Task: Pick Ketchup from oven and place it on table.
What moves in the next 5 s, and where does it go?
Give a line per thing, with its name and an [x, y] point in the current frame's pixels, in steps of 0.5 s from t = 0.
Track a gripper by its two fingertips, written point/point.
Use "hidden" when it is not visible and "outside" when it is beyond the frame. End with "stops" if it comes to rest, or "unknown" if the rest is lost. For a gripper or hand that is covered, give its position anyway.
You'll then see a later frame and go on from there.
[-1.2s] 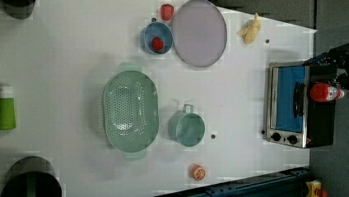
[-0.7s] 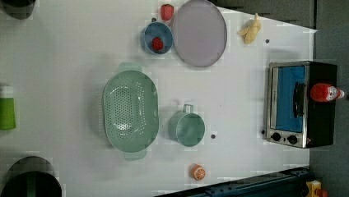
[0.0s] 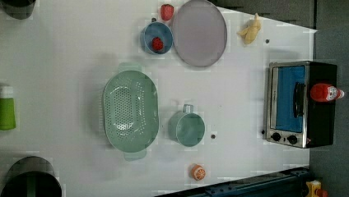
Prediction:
red ketchup bottle: [326, 93] [326, 93] [326, 93] [327, 95] [328, 94] [334, 91] [336, 80] [328, 70] [268, 84] [243, 97] [233, 97]
black robot gripper: outside outside [330, 81]/[330, 106] [323, 84]/[323, 107] [328, 85]/[329, 104] [337, 82]/[337, 100] [336, 73]/[338, 89] [325, 66]/[329, 78] [263, 82]/[271, 96] [238, 94]/[249, 109] [226, 95]/[238, 110]

